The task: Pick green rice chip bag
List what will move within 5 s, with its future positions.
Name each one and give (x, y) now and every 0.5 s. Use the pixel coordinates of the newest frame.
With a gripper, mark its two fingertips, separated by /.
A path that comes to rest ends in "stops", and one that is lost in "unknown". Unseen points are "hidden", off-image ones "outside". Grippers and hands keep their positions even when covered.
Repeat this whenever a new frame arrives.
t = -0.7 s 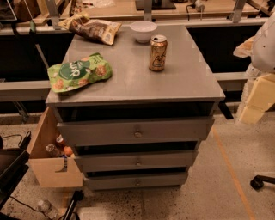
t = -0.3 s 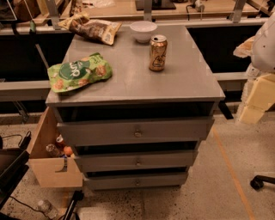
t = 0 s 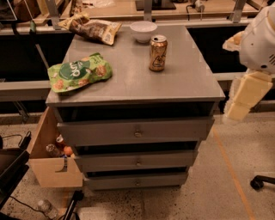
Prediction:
robot gripper: (229, 123)/(223, 46) (178, 95)/(167, 14) (146, 77)/(134, 2) (127, 71)/(118, 2) (114, 77)/(108, 9) (105, 86)/(95, 33) (97, 89)/(87, 45) (90, 91)/(82, 51) (83, 92)/(76, 57) (79, 86)/(75, 61) (78, 84)/(74, 62)

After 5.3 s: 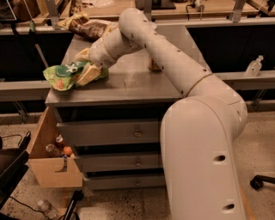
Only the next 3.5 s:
green rice chip bag: (75, 74) (75, 74) (75, 74) (75, 74) (75, 74) (74, 65) (73, 56) (73, 49)
robot gripper: (77, 83)/(74, 62) (77, 83)/(74, 62) (77, 83)/(74, 62) (77, 83)/(74, 62) (77, 83)/(74, 62) (77, 74)/(73, 53) (76, 64)/(71, 44) (75, 57)/(70, 37)

